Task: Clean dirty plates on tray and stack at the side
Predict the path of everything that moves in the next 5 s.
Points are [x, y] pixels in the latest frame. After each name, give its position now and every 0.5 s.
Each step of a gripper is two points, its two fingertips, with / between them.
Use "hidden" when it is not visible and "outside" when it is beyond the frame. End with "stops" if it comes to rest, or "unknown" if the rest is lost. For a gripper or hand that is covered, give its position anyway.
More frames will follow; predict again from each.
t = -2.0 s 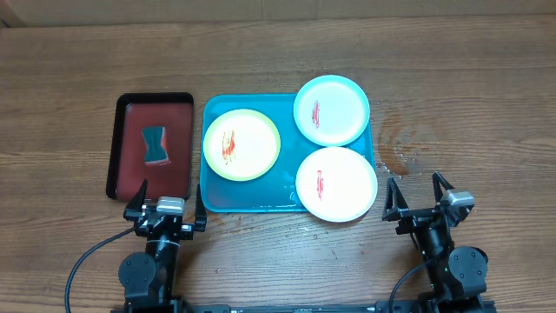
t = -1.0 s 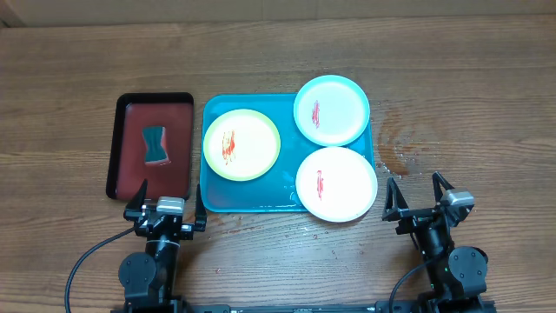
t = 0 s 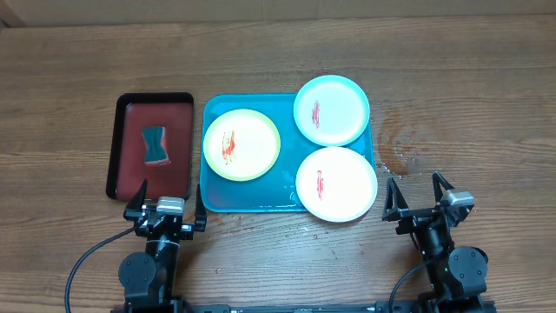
left gripper: [145, 180]/[198, 183] [145, 180]/[198, 183] [145, 180]/[198, 183] [145, 180]/[198, 183] [141, 178]/[197, 181] [131, 171]/[193, 173] [122, 165]/[189, 166] [165, 132]/[192, 136] [189, 120]/[210, 123] [153, 113]/[172, 115] [151, 113]/[169, 113]
right gripper: [390, 178]/[436, 173] [390, 178]/[436, 173] [390, 178]/[436, 173] [390, 178]/[436, 172] [390, 176]/[437, 169] [391, 173]/[440, 162] [392, 170]/[443, 156] [369, 123]/[401, 120] [321, 102]/[337, 97] [283, 129]/[294, 130] [268, 148]/[280, 150]

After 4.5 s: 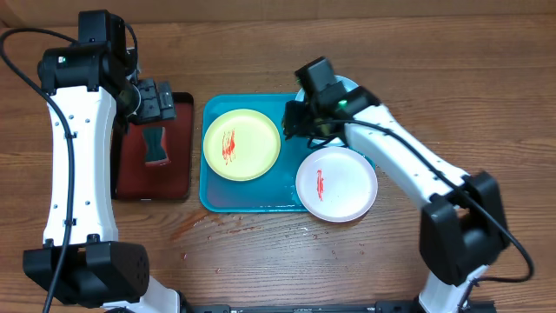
green and orange sponge: [156, 145] [156, 145] [156, 145] [156, 145] [156, 145] [156, 145] [156, 145] [158, 143] [186, 115] [219, 124] [236, 140]
left gripper: [153, 113]/[172, 115] [151, 113]/[169, 113] [144, 115]/[163, 113] [134, 125]/[154, 125] [130, 134]/[150, 132] [137, 140]/[156, 138] [147, 145]/[163, 145] [150, 142]/[164, 143] [179, 113]/[192, 115] [212, 122]/[225, 124] [229, 138]/[242, 140]
right gripper: [283, 129]/[294, 130] [268, 148]/[280, 150] stops

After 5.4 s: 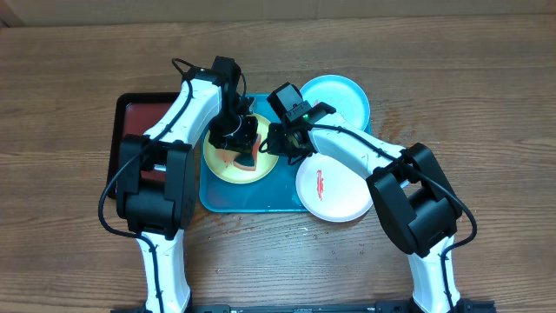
green and orange sponge: [247, 151] [235, 146] [238, 139] [243, 145] [242, 151] [237, 148] [229, 143] [227, 138] [238, 147] [231, 142] [224, 140]
left gripper: [240, 150]/[253, 152] [228, 145]/[241, 146] [231, 137]/[244, 138] [236, 144]/[248, 143] [235, 151]/[247, 148] [231, 148]/[243, 147] [223, 141]/[235, 143] [221, 136]/[233, 138] [231, 145]/[243, 148] [224, 141]/[236, 143] [218, 139]/[231, 140]

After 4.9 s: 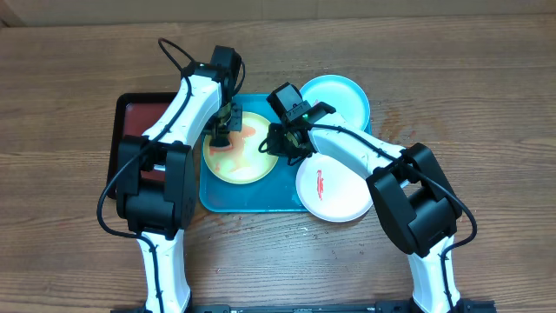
green and orange sponge: [222, 135] [232, 144] [241, 144] [245, 144] [230, 146] [254, 140] [212, 111] [183, 97] [167, 93] [160, 87] [160, 88]
yellow plate: [241, 148] [242, 147] [245, 147] [248, 146] [248, 148] [249, 146] [255, 147] [257, 141] [255, 127] [248, 110] [244, 104]
left gripper: [215, 134]/[228, 135] [226, 143]/[238, 144] [235, 143]/[247, 144] [239, 143]/[252, 144] [223, 147]/[237, 145] [247, 140]/[260, 140] [204, 111]/[218, 110] [175, 97]/[188, 95] [159, 93]/[172, 91] [151, 88]/[164, 85] [151, 88]/[164, 85]
right gripper: [271, 146]/[279, 149] [273, 146]/[281, 148] [276, 146]/[284, 148] [279, 145]/[287, 148] [279, 145]/[287, 148] [279, 145]/[287, 148] [284, 143]/[292, 145] [282, 137]/[289, 139] [276, 127]/[283, 127] [270, 118]/[277, 114] [265, 112]/[272, 106]

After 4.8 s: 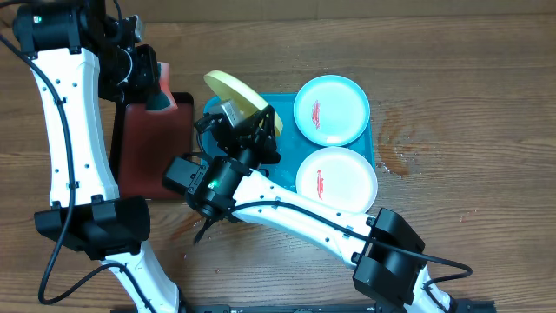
green and orange sponge: [160, 88] [160, 88] [161, 88] [166, 88] [171, 88] [180, 89] [187, 89] [188, 89] [190, 87] [200, 85] [199, 85]
yellow plate: [243, 104] [246, 103] [248, 103] [261, 104] [275, 105] [313, 100] [404, 112] [429, 134] [426, 141] stops
left gripper: [151, 88]/[164, 85] [151, 88]/[164, 85] [152, 88]/[165, 85] [157, 88]/[170, 86] [162, 88]/[175, 86] [171, 89]/[184, 87] [179, 89]/[192, 87] [179, 89]/[192, 87] [181, 87]/[195, 86] [191, 85]/[205, 84] [190, 85]/[204, 84]
right gripper: [264, 113]/[271, 107] [266, 111]/[273, 105] [269, 110]/[276, 105] [288, 106]/[294, 104] [306, 102]/[312, 103] [349, 95]/[355, 99] [437, 113]/[443, 117] [457, 141]/[463, 146] [430, 163]/[444, 174] [377, 165]/[388, 170] [365, 175]/[371, 179]

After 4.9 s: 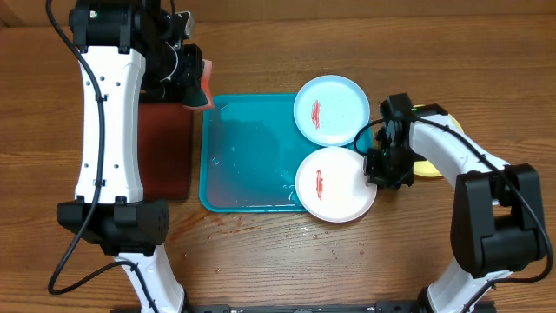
green and orange sponge: [199, 85] [198, 85] [197, 85] [196, 85] [198, 89] [212, 111] [226, 133] [232, 152] [240, 153] [233, 159] [242, 155]
white plate: [335, 184] [321, 178] [306, 171] [279, 168] [257, 165] [254, 161] [250, 156] [249, 157] [248, 156] [247, 159] [246, 160]
left gripper: [190, 85]/[204, 84] [189, 85]/[203, 84] [189, 85]/[202, 84] [188, 85]/[202, 84] [190, 89]/[204, 88] [205, 110]/[218, 111] [219, 131]/[232, 134] [225, 151]/[238, 152] [233, 153]/[247, 152] [226, 159]/[240, 157] [235, 155]/[248, 155]
right gripper: [367, 177]/[374, 180] [353, 170]/[360, 173] [338, 163]/[345, 167] [309, 162]/[317, 166] [286, 161]/[294, 165] [283, 160]/[291, 163] [280, 158]/[287, 161] stops

